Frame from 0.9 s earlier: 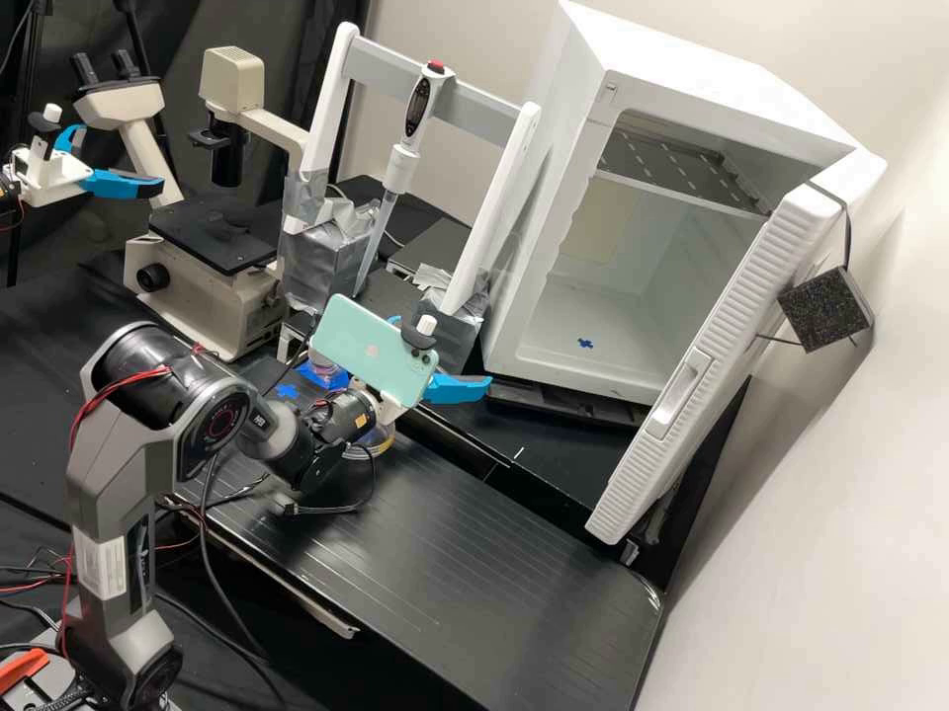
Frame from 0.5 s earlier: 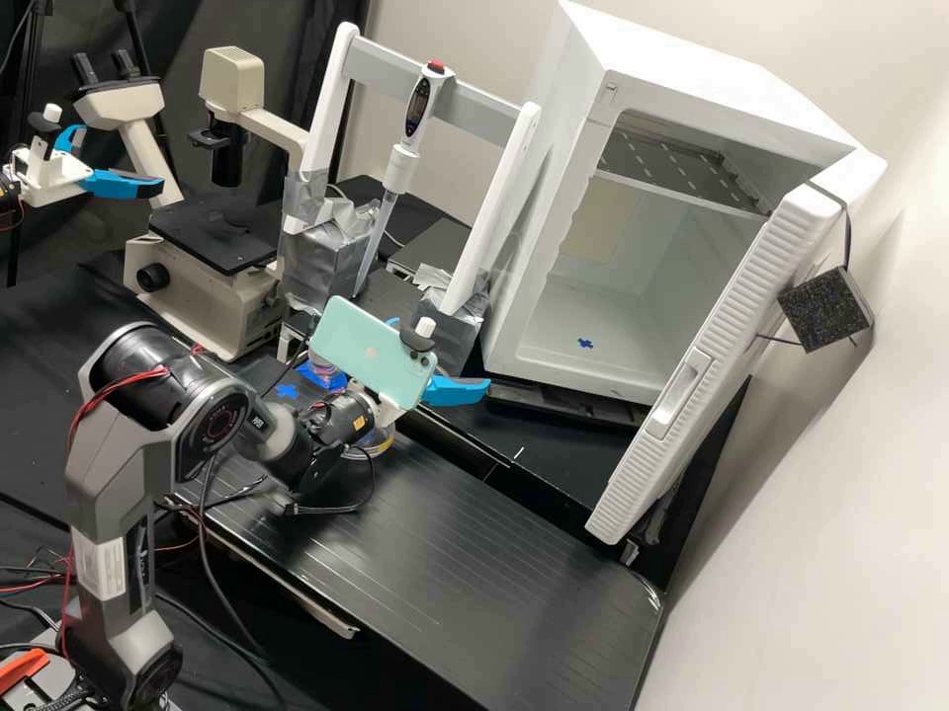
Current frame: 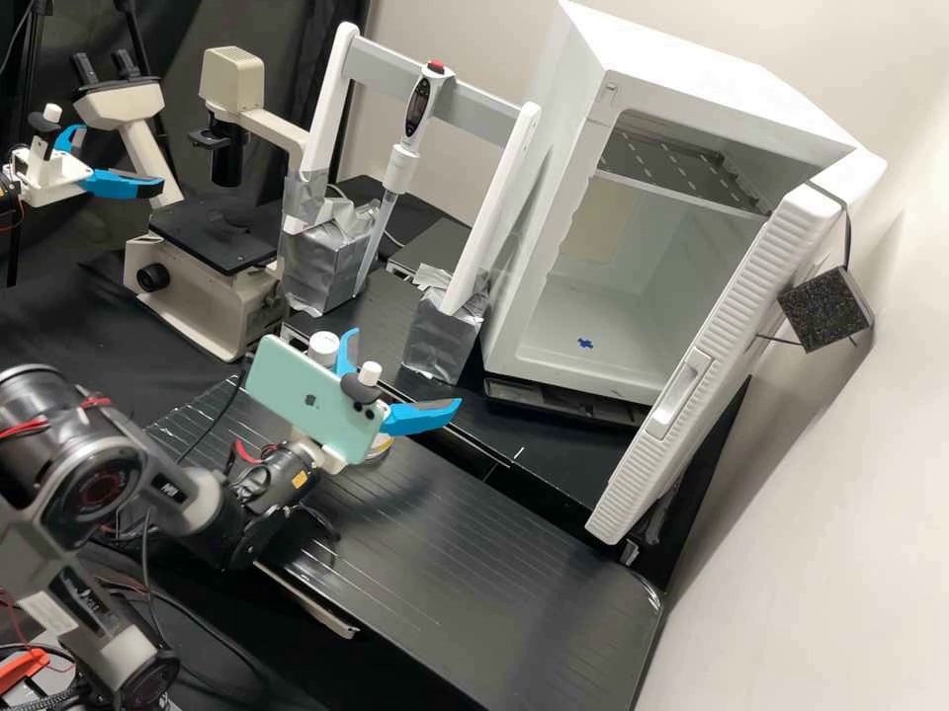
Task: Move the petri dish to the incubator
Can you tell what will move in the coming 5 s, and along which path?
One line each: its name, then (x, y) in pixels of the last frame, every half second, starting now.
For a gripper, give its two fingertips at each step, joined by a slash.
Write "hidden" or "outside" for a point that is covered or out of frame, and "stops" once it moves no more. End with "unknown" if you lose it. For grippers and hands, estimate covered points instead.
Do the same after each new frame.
clear petri dish with blue mark: (360, 428) (360, 428) (360, 428) (360, 428) (360, 428) (365, 427) (368, 427) (371, 428) (426, 421) (481, 415) (571, 375)
robot's right gripper: (450, 407)/(349, 337) (419, 415)/(306, 360) (413, 451)/(300, 399) (409, 456)/(297, 404) (402, 442)/(320, 402) (410, 444)/(329, 404) (411, 446)/(330, 405) (411, 446)/(330, 404) (458, 461)/(388, 399) (514, 454)/(450, 385) (613, 400)/(551, 336)

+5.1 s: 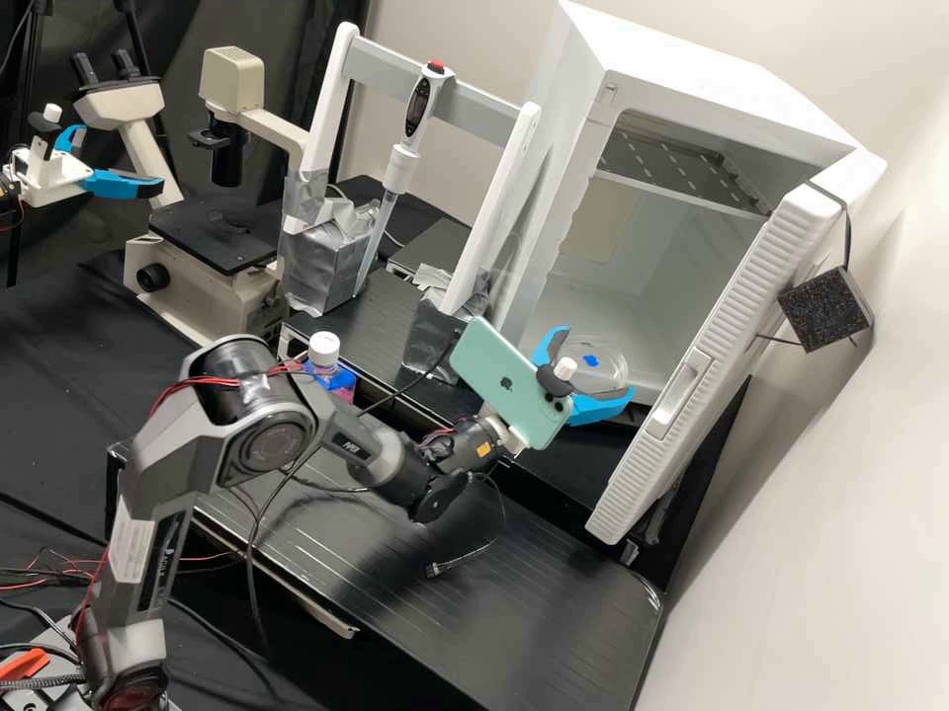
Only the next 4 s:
clear petri dish with blue mark: (590, 366) (629, 351) (595, 318) (585, 329) stops
robot's right gripper: (628, 395)/(565, 333) (667, 375)/(605, 318) (634, 331)/(568, 287) (624, 347)/(560, 305) (633, 358)/(547, 301) (627, 369)/(541, 312) (632, 394)/(543, 330) (599, 429)/(506, 354) (492, 386)/(388, 302)

